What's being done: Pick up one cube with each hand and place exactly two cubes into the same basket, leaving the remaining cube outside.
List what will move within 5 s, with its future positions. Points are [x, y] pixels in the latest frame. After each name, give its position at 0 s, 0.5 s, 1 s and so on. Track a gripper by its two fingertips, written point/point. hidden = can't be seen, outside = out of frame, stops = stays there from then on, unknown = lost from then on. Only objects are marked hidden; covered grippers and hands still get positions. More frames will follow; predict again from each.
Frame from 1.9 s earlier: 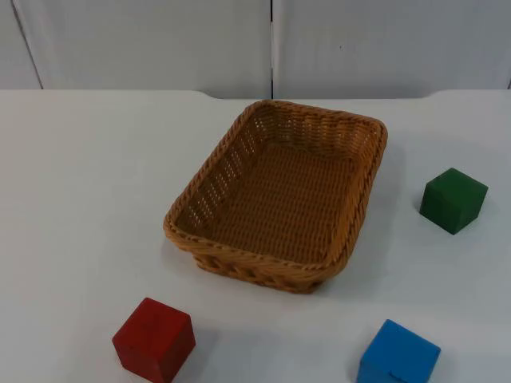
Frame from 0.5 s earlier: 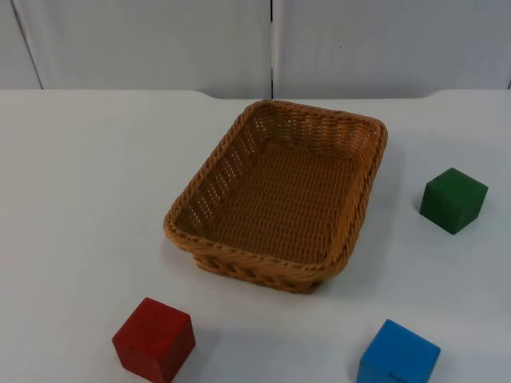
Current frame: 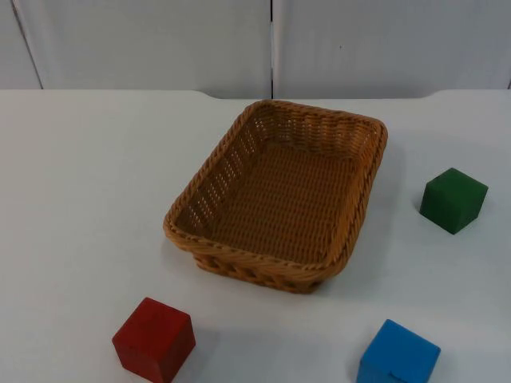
robot's left gripper: outside outside outside outside outside outside/[69, 226] [70, 254]/[144, 283] [104, 274]/[173, 310] [113, 302]/[181, 334] [114, 324]/[182, 355] [114, 329]/[182, 360]
robot's right gripper: outside outside outside outside outside [474, 106]/outside [455, 134]/[506, 109] [443, 165]/[490, 140] [429, 192]/[475, 169] [426, 207]/[471, 184] [426, 219]/[468, 197]

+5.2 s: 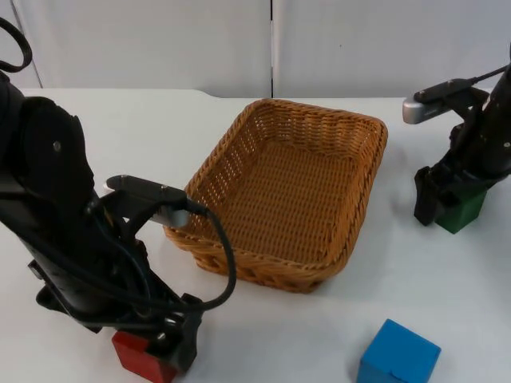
red cube: [154, 341] [143, 340] [138, 293] [135, 237] [131, 200] [128, 164] [158, 133] [212, 148] [240, 174] [252, 192] [248, 208]
green cube: [454, 200] [468, 174] [492, 82] [505, 25] [507, 13] [508, 2] [465, 23] [375, 59] [338, 97] [327, 123] [322, 141]
robot's left gripper: [115, 329]/[182, 359] [130, 336]/[167, 352] [125, 303]/[165, 316] [106, 199]/[152, 209] [100, 178]/[146, 187] [103, 164]/[150, 173] [143, 134]/[187, 141] [200, 145]/[239, 153] [229, 173]/[264, 184] [239, 192]/[270, 204] [234, 210]/[265, 222]
robot's right gripper: [427, 218]/[466, 198] [435, 207]/[459, 195] [465, 78]/[493, 64] [497, 3]/outside [496, 3]/outside outside [426, 44]/[455, 32] [338, 65]/[362, 54] [308, 107]/[332, 97] [300, 130]/[323, 121] [297, 147]/[320, 138]

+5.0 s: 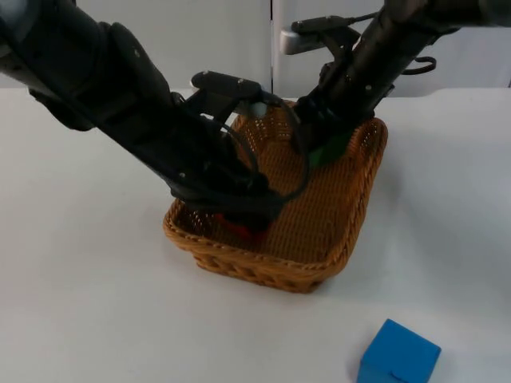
green cube: [322, 141] [311, 149] [304, 153] stops
robot's left gripper: [234, 210]/[265, 222] [231, 209]/[271, 224] [231, 181]/[278, 197] [234, 104]/[285, 118] [227, 7]/[286, 17] [214, 10]/[273, 23] [204, 11]/[265, 25] [142, 41]/[206, 62] outside/[155, 21] outside outside
robot's right gripper: [297, 147]/[320, 138] [298, 149]/[320, 140] [294, 148]/[325, 137] [303, 16]/[338, 6] outside outside outside [459, 10]/outside outside outside outside

